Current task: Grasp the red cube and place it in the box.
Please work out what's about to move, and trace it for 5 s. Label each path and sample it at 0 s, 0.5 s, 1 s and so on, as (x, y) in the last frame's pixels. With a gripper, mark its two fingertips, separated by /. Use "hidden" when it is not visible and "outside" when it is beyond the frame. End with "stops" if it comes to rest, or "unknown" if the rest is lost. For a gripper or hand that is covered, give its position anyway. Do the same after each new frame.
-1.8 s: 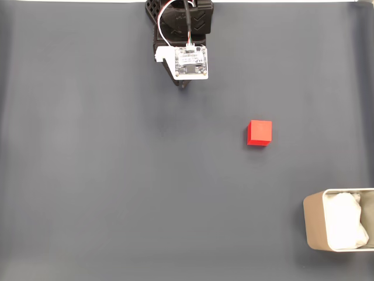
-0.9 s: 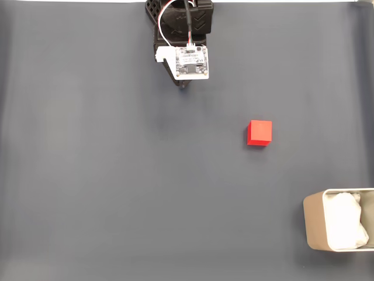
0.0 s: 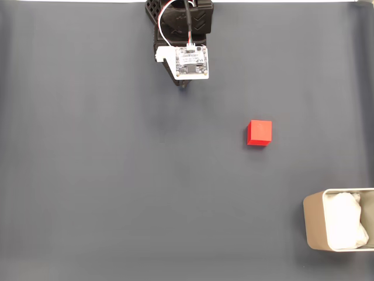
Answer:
black robot gripper: (178, 85)/(183, 87) (178, 85)/(183, 87) (178, 85)/(183, 87) (178, 85)/(183, 87) (179, 93)/(184, 95) (179, 106)/(185, 107) (189, 112)/(197, 112) (214, 107)/(225, 104) (240, 101)/(253, 95) (257, 99)/(276, 88) (255, 103)/(286, 83)

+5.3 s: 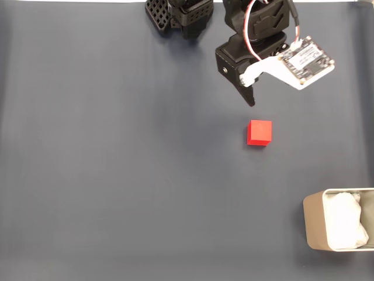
black robot gripper: (252, 106)/(289, 81) (243, 111)/(282, 87) (243, 120)/(283, 97) (244, 127)/(282, 105) (242, 131)/(281, 109) (241, 134)/(279, 114) (242, 137)/(280, 118) (249, 144)/(286, 123) (249, 144)/(285, 123) (246, 141)/(282, 120) (243, 138)/(280, 118)

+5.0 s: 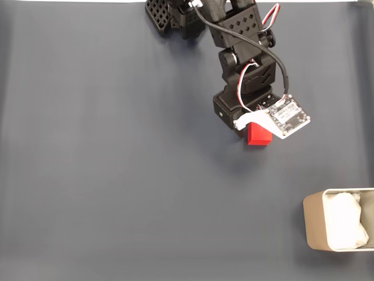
red cube: (260, 133) (261, 133) (265, 132) (269, 132) (273, 132) (276, 131) (278, 131) (278, 131) (280, 132) (286, 138) (293, 144)
black robot gripper: (243, 138)/(279, 118) (246, 138)/(283, 118) (253, 137)/(289, 115) (259, 139)/(294, 115) (263, 139)/(296, 115) (267, 138)/(298, 115) (270, 138)/(299, 116) (270, 138)/(293, 120) (271, 139)/(291, 123) (277, 146)/(298, 129) (283, 153)/(305, 134)

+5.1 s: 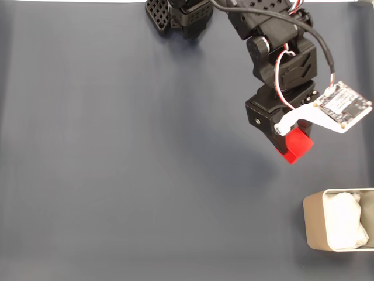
red cube: (295, 145) (321, 164) (341, 185) (356, 203) (365, 209) (368, 209) (364, 212) (342, 217) (336, 223) stops
black robot gripper: (285, 154)/(306, 135) (309, 173)/(334, 152) (328, 194)/(356, 173) (344, 212)/(369, 190) (353, 218)/(373, 195) (357, 218)/(373, 195) (358, 221)/(373, 196) (359, 221)/(373, 188) (359, 221)/(373, 185) (359, 221)/(373, 186) (360, 220)/(372, 202)

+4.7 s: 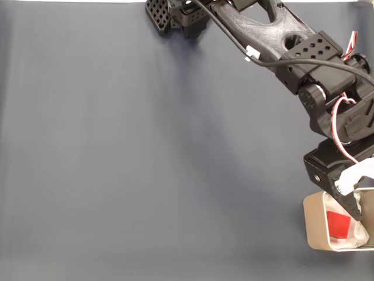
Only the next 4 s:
black robot gripper: (359, 221)/(373, 186) (361, 220)/(371, 212) (295, 200)/(304, 197) (228, 181)/(237, 181) (196, 131)/(204, 131) (188, 115)/(194, 116) (186, 92)/(191, 93) (183, 86)/(188, 87) (179, 85)/(185, 87)

